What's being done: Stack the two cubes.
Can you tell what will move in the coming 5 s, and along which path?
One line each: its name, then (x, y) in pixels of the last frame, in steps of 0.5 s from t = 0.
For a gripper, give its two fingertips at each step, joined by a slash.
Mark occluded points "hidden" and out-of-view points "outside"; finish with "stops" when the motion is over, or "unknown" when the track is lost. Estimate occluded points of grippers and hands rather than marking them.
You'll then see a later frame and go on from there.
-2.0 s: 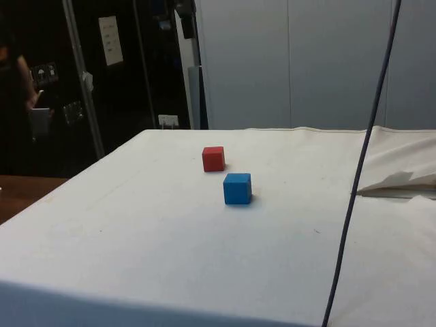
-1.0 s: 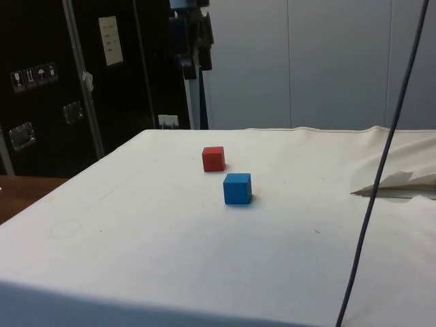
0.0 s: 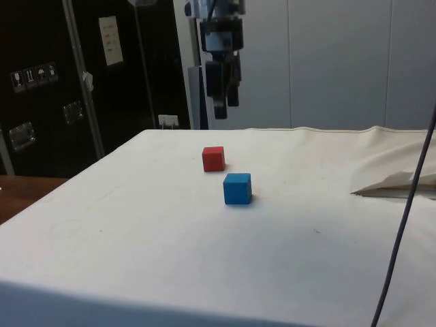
blue cube: (238, 189) (238, 189) (238, 189) (238, 189) (238, 187) (238, 185) (235, 182) (227, 163) (218, 147) (212, 135) (207, 125)
black robot gripper: (221, 117)/(234, 104) (228, 135)/(239, 121) (231, 155)/(241, 139) (234, 173)/(244, 156) (237, 184)/(244, 170) (238, 193)/(243, 180) (235, 189)/(240, 176) (226, 170)/(232, 158) (217, 153)/(223, 143) (210, 140)/(216, 130) (205, 130)/(212, 120)

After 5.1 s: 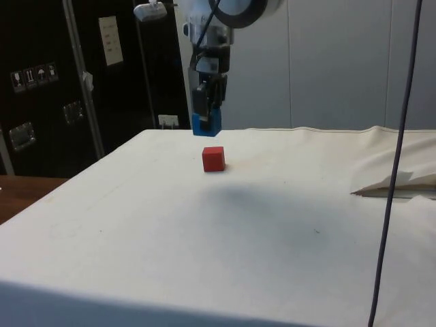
blue cube: (206, 123) (206, 119) (209, 121) (211, 124) (212, 128) (212, 133) (213, 138) stops
black robot gripper: (204, 128)/(211, 119) (204, 123)/(211, 115) (206, 126)/(214, 118) (209, 129)/(216, 121) (209, 134)/(217, 125) (210, 138)/(217, 130) (210, 143)/(217, 135) (210, 145)/(217, 136) (210, 145)/(217, 136) (207, 145)/(222, 132) (203, 132)/(219, 120)

